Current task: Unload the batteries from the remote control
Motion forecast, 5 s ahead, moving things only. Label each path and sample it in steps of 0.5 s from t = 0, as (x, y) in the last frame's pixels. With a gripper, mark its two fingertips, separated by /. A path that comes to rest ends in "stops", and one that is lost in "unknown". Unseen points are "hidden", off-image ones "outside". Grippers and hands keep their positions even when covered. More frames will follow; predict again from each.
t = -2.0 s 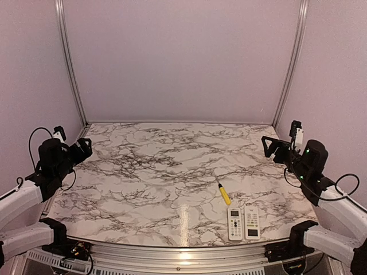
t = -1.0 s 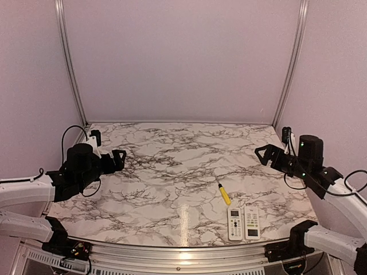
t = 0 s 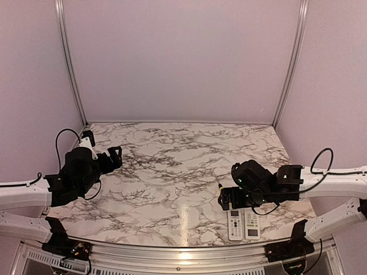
white remote with grey back: (235, 223) (235, 223) (235, 223) (235, 223) (237, 223) (234, 208) (220, 187) (202, 172) (190, 169) (184, 166) (177, 167)
robot's left gripper: (101, 155)/(120, 149) (101, 154)/(120, 148) (101, 155)/(121, 149) (101, 155)/(121, 149) (102, 155)/(121, 149) (110, 154)/(129, 151) (115, 151)/(133, 150) (125, 155)/(141, 156) (136, 162)/(144, 169) (141, 165)/(144, 173) (144, 168)/(142, 178)
robot's right gripper: (219, 200)/(242, 198) (225, 215)/(245, 213) (224, 219)/(243, 218) (227, 219)/(240, 217) (227, 218)/(239, 217) (226, 200)/(238, 200) (210, 178)/(221, 177) (194, 164)/(203, 161) (182, 162)/(189, 158) (178, 156)/(183, 151) (175, 157)/(178, 152)

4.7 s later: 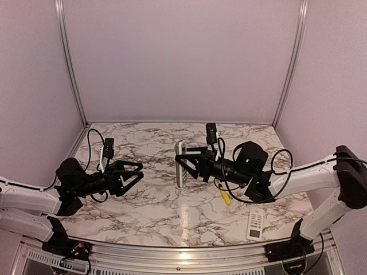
white remote with grey back: (181, 164) (174, 169) (167, 168) (165, 171) (164, 172) (161, 173) (157, 179) (155, 188) (159, 189) (161, 189) (163, 191)
robot's left gripper: (142, 166)/(143, 175) (149, 173)/(147, 183) (163, 174)/(159, 186) (170, 175)/(167, 184) (171, 175)/(169, 183) (163, 175)/(167, 180) (155, 179)/(164, 179) (150, 195)/(161, 195) (154, 195)/(166, 195) (155, 195)/(167, 195) (152, 195)/(170, 195)
robot's right gripper: (177, 156)/(181, 151) (170, 162)/(173, 156) (164, 161)/(165, 154) (161, 165)/(163, 158) (161, 165)/(162, 158) (165, 160)/(179, 150) (184, 152)/(205, 145) (195, 162)/(216, 156) (200, 167)/(221, 160) stops

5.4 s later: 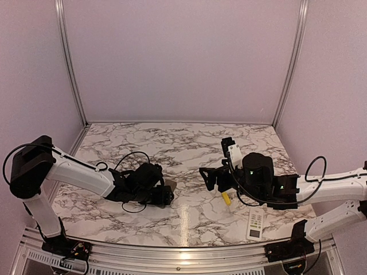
white remote with grey back: (164, 192) (167, 193) (170, 194) (170, 194) (170, 194) (170, 194) (170, 194) (170, 194) (170, 194) (169, 194) (173, 205)
robot's left gripper: (156, 197)/(173, 198) (165, 203)/(181, 203) (166, 201)/(182, 202) (139, 174)/(157, 176) (132, 169)/(150, 171) (128, 170)/(146, 172) (129, 169)/(146, 172) (130, 168)/(148, 172) (130, 169)/(147, 172) (129, 168)/(147, 172) (132, 172)/(148, 174)
robot's right gripper: (200, 169)/(222, 162) (204, 171)/(226, 164) (206, 175)/(227, 165) (194, 185)/(213, 169) (177, 197)/(193, 180) (169, 201)/(184, 184) (169, 199)/(182, 183) (169, 201)/(178, 187) (167, 204)/(174, 191) (168, 201)/(174, 193) (174, 212)/(177, 202)

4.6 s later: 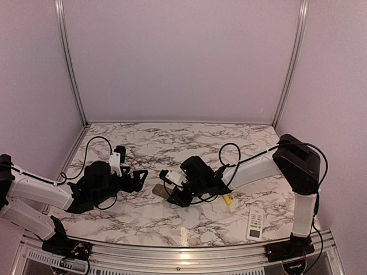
white remote with grey back: (169, 194) (174, 207) (178, 215) (182, 222) stops
robot's left gripper: (129, 168)/(147, 172) (132, 172)/(148, 174) (132, 174)/(147, 176) (135, 178)/(150, 180) (134, 178)/(149, 180) (134, 178)/(149, 180) (135, 176)/(150, 179) (136, 178)/(150, 183) (140, 181)/(154, 189) stops
robot's right gripper: (169, 201)/(174, 193) (175, 215)/(178, 204) (183, 225)/(183, 214) (186, 229)/(185, 218) (186, 233)/(184, 214) (185, 230)/(184, 207) (187, 206)/(198, 184) (199, 196)/(215, 183) (210, 194)/(230, 183) (217, 196)/(237, 188) (214, 195)/(232, 189)

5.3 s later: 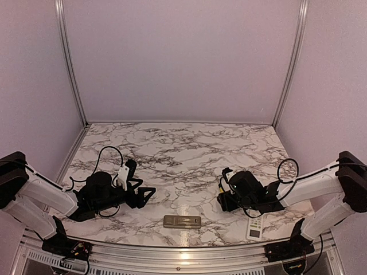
yellow screwdriver: (224, 193) (224, 193) (224, 193) (220, 190) (209, 184) (196, 182) (192, 183) (187, 192) (185, 195) stops
robot's left gripper: (142, 182)/(155, 190) (142, 181)/(155, 189) (142, 181)/(155, 190) (144, 181)/(156, 190) (146, 175)/(157, 185) (146, 169)/(155, 176) (148, 173)/(156, 174) (152, 178)/(158, 178) (159, 185)/(163, 186) (163, 188)/(166, 189) (164, 189)/(167, 190)
robot's right gripper: (218, 198)/(232, 193) (221, 198)/(229, 195) (222, 199)/(228, 197) (223, 196)/(226, 195) (213, 191)/(215, 190) (201, 189)/(203, 186) (197, 189)/(199, 185) (193, 197)/(194, 193) (191, 201)/(191, 197) stops

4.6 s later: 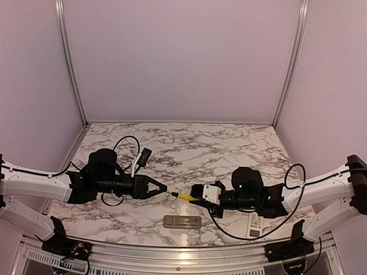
yellow screwdriver: (183, 197) (183, 195) (184, 193) (184, 189) (183, 186) (184, 183) (186, 181) stops
robot's left gripper: (163, 188)/(166, 189) (164, 189)/(167, 190) (166, 189)/(166, 189) (166, 183)/(167, 183) (165, 181)/(166, 182) (164, 180)/(164, 180) (166, 177)/(166, 178) stops
robot's right gripper: (190, 202)/(191, 198) (191, 201)/(191, 197) (190, 201)/(192, 192) (189, 197)/(203, 173) (200, 189)/(214, 173) (208, 187)/(219, 173) (206, 192)/(212, 177) (203, 196)/(204, 180) (197, 191)/(196, 176) (187, 184)/(187, 177) (184, 182)/(184, 178)

